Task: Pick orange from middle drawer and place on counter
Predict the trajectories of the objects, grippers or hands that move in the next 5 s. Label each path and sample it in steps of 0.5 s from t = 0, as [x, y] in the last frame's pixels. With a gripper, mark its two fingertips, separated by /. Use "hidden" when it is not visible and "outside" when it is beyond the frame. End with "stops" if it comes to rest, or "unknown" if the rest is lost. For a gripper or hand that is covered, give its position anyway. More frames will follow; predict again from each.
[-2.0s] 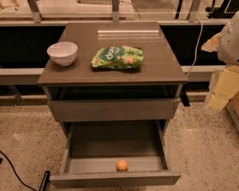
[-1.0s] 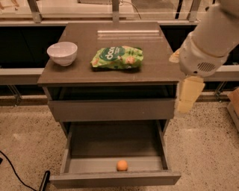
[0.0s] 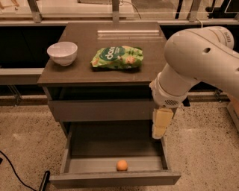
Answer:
robot gripper with yellow fingers: [150, 85]/[156, 138] [145, 90]/[157, 138] [140, 95]/[159, 138] [135, 99]/[159, 140] [125, 107]/[157, 142] [122, 110]/[155, 141] [118, 113]/[153, 141] [114, 123]/[150, 147] [111, 129]/[147, 149] [108, 138]/[145, 152] [105, 152]/[143, 160]

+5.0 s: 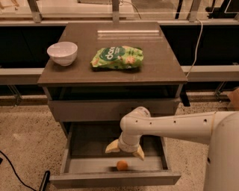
orange: [122, 166] [122, 166] [122, 166] [122, 166] [122, 165] [121, 159] [120, 147] [121, 133] [122, 122] [126, 108] [126, 87]
robot gripper with yellow fingers: [105, 152]/[143, 160] [106, 157]/[144, 164] [106, 161]/[143, 166] [111, 166]/[135, 168] [115, 167]/[129, 168] [115, 161]/[128, 163] [113, 148]/[126, 151] [113, 133]/[127, 137] [115, 122]/[129, 127] [117, 108]/[133, 113] [117, 87]/[133, 94]

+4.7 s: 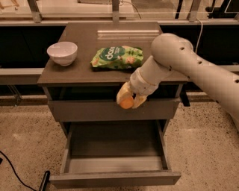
orange: [127, 102] [125, 80] [125, 71] [126, 63] [129, 46] [130, 38] [130, 29] [131, 27] [136, 20] [139, 22] [142, 23]
robot gripper with yellow fingers: [118, 102]/[133, 108] [116, 80]/[133, 87] [116, 71]/[133, 77] [117, 63]/[134, 69] [119, 46]/[138, 53] [121, 38]/[138, 42] [122, 31]/[138, 32] [123, 28]/[139, 30] [127, 20]/[143, 23] [131, 22]/[146, 25] [134, 23]/[149, 27]

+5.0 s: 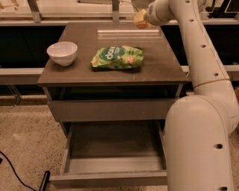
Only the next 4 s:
orange: [142, 23] [141, 26] [139, 29] [138, 32] [138, 35] [137, 36] [134, 37] [134, 40] [134, 39]
robot gripper with yellow fingers: [134, 23]/[149, 27] [133, 26]/[148, 30] [132, 29]/[146, 32] [130, 31]/[144, 35] [130, 34]/[144, 38] [130, 36]/[143, 40] [127, 36]/[141, 40] [123, 35]/[146, 43] [119, 32]/[152, 44]

